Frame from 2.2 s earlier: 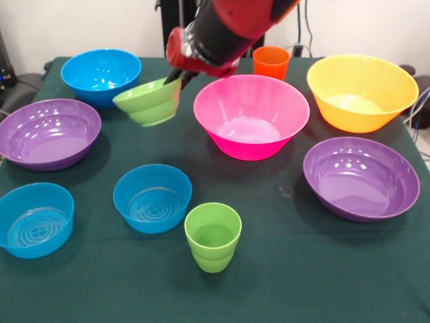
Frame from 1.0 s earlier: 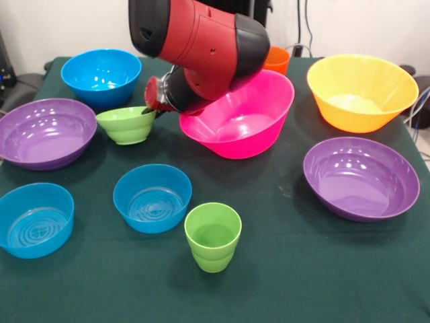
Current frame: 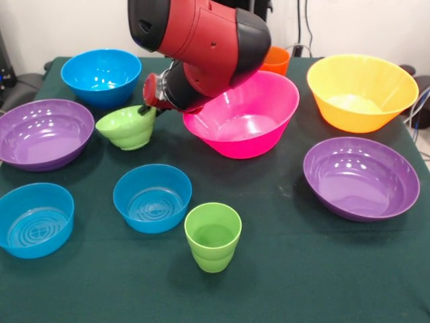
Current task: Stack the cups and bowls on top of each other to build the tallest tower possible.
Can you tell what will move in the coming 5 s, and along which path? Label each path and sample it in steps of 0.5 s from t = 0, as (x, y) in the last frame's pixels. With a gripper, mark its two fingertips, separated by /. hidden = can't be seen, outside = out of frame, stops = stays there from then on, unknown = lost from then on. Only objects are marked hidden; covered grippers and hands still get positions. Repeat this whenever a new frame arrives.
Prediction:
small green bowl: (128, 127) (128, 133) (128, 133) (128, 133) (129, 135) (130, 135) (135, 133) (147, 129) (142, 130) (142, 132) (149, 113)
large pink bowl: (242, 114) (247, 114) (249, 114) (249, 114) (249, 114) (251, 114) (259, 113) (267, 113) stops
gripper: (151, 115)/(148, 115) (160, 116)/(141, 112) (160, 116)/(140, 111) (157, 141)/(136, 137) (152, 162)/(130, 159) (168, 140)/(146, 137) (179, 136)/(158, 134) (186, 136)/(166, 134) (169, 134)/(169, 134) (170, 134)/(170, 134) (177, 117)/(177, 117)

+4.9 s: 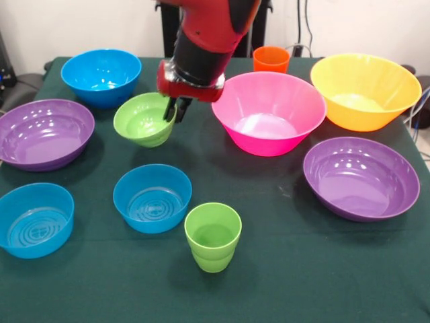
small green bowl: (146, 119) (164, 89) (172, 65) (170, 77) (171, 100) (182, 125) (204, 152) (219, 169) (228, 182) (229, 189) (224, 192)
gripper: (174, 122)/(174, 122) (193, 93)/(193, 93) (204, 66)/(204, 66) (207, 77)/(207, 77) (208, 105)/(208, 105) (221, 128)/(221, 128) (241, 151)/(241, 151) (256, 170)/(256, 170) (265, 183)/(265, 183) (266, 189)/(266, 189) (262, 193)/(262, 193)

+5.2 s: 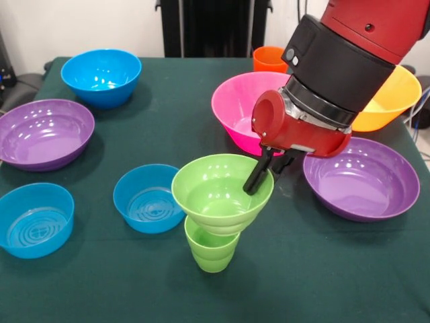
small green bowl: (222, 193) (217, 192) (207, 195) (205, 205) (204, 209) (201, 207) (195, 203) (194, 200) (194, 199) (195, 201) (197, 204)
gripper: (259, 193)/(259, 193) (253, 193)/(253, 193) (243, 195)/(243, 195) (239, 206)/(239, 206) (237, 210)/(237, 210) (234, 208)/(234, 208) (227, 203)/(227, 203) (226, 200)/(226, 200) (226, 200)/(226, 200) (226, 200)/(226, 200) (228, 204)/(228, 204)

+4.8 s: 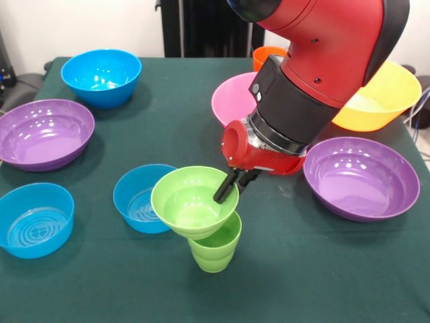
small green bowl: (195, 202) (199, 206) (202, 208) (202, 206) (203, 203) (213, 210) (221, 214) (222, 215) (220, 215) (214, 214) (212, 214)
gripper: (227, 202)/(227, 202) (231, 206)/(231, 206) (233, 207)/(233, 207) (233, 204)/(233, 204) (233, 202)/(233, 202) (239, 207)/(239, 207) (253, 214)/(253, 214) (254, 214)/(254, 214) (253, 214)/(253, 214) (246, 212)/(246, 212) (241, 212)/(241, 212)

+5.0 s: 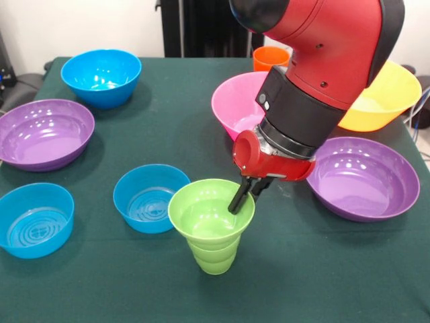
gripper: (242, 212)/(242, 212) (236, 210)/(236, 210) (242, 210)/(239, 210) (252, 212)/(231, 211) (252, 212)/(230, 211) (252, 212)/(230, 211) (253, 206)/(231, 204) (262, 189)/(238, 186) (264, 160)/(238, 156) (227, 110)/(201, 106) (217, 72)/(193, 70)

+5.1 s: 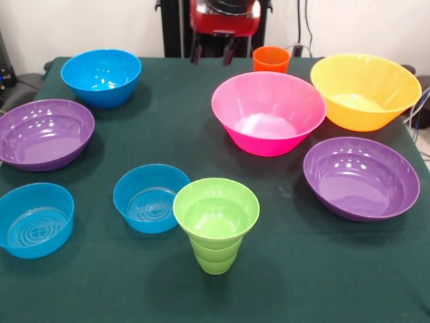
orange cup: (271, 67) (271, 67) (271, 67) (271, 67) (268, 65) (263, 62) (263, 59) (268, 62) (285, 67) (285, 66) (275, 54)
gripper: (224, 65)/(201, 63) (264, 38)/(243, 40) (284, 37)/(265, 41) (274, 51)/(257, 55) (258, 53)/(241, 57) (254, 54)/(238, 58) (259, 57)/(243, 61) (273, 63)/(256, 68) (272, 69)/(272, 69) (272, 69)/(272, 69) (263, 52)/(263, 52)

